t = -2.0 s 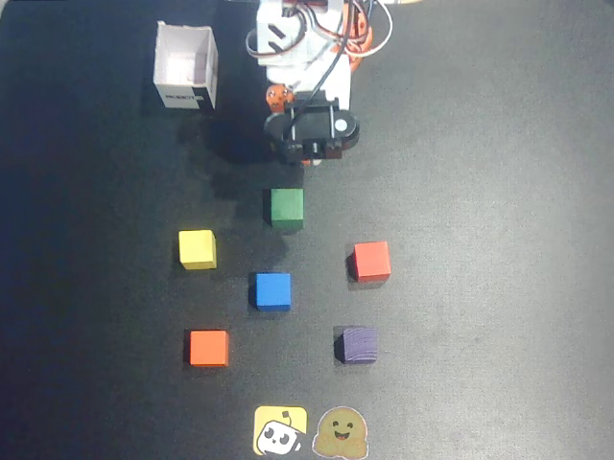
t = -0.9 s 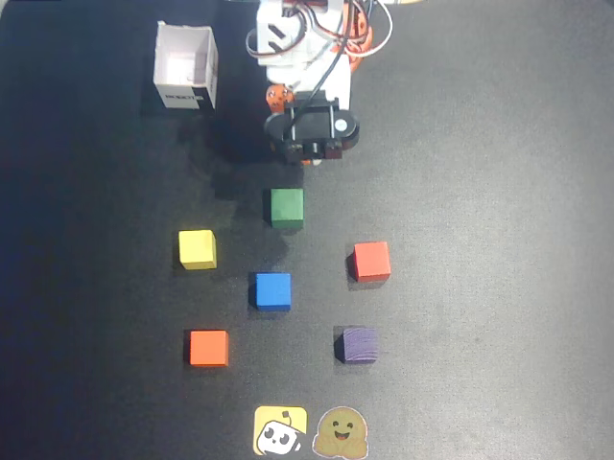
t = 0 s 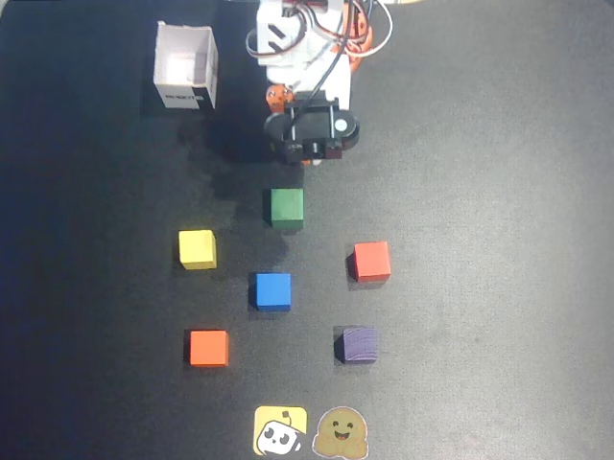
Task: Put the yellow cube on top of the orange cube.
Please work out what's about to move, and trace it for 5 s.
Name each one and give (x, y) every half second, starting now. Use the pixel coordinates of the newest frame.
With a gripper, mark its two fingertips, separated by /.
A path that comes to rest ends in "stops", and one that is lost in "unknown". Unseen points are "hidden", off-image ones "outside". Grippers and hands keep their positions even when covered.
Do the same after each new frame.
gripper: (310, 160)/(310, 160) (310, 160)/(310, 160) (310, 160)/(310, 160) (307, 170)/(307, 170) (265, 206)/(264, 206) (212, 215)/(211, 215) (208, 224)/(199, 217) (207, 230)/(190, 212) (207, 227)/(183, 218) (211, 237)/(175, 234) (225, 243)/(188, 241)

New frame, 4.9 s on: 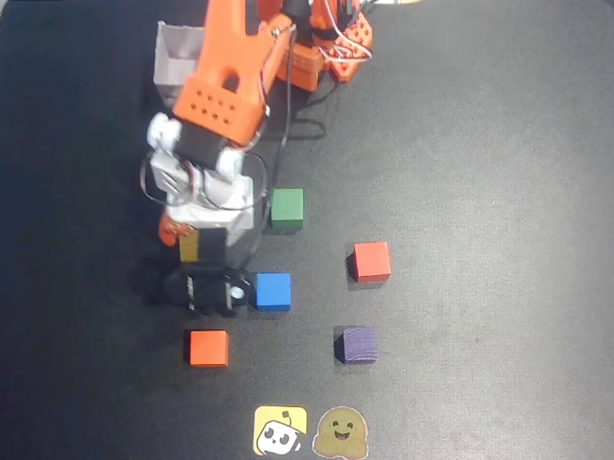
yellow cube: (198, 249) (198, 249) (206, 250) (210, 232) (237, 214) (240, 218) (213, 245) (200, 278) (198, 302) (204, 311) (202, 318)
gripper: (224, 240)/(187, 238) (227, 245)/(192, 242) (225, 246)/(205, 244) (229, 227)/(210, 223) (254, 217)/(235, 211) (267, 227)/(248, 221) (230, 246)/(212, 236) (214, 281)/(195, 274) (213, 303)/(194, 296) (223, 306)/(203, 301) (221, 319)/(201, 316)

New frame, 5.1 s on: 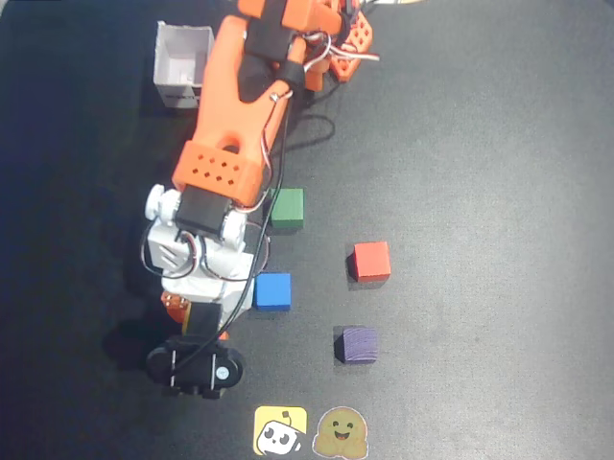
yellow cube: (201, 319) (206, 333) (209, 337) (210, 338) stops
gripper: (220, 323)/(200, 319) (224, 333)/(204, 330) (227, 336)/(207, 333) (227, 336)/(207, 332) (230, 336)/(208, 331) (225, 340)/(204, 334) (225, 339)/(196, 332) (227, 334)/(199, 325) (230, 316)/(201, 307) (249, 256)/(229, 251) (275, 185)/(274, 185)

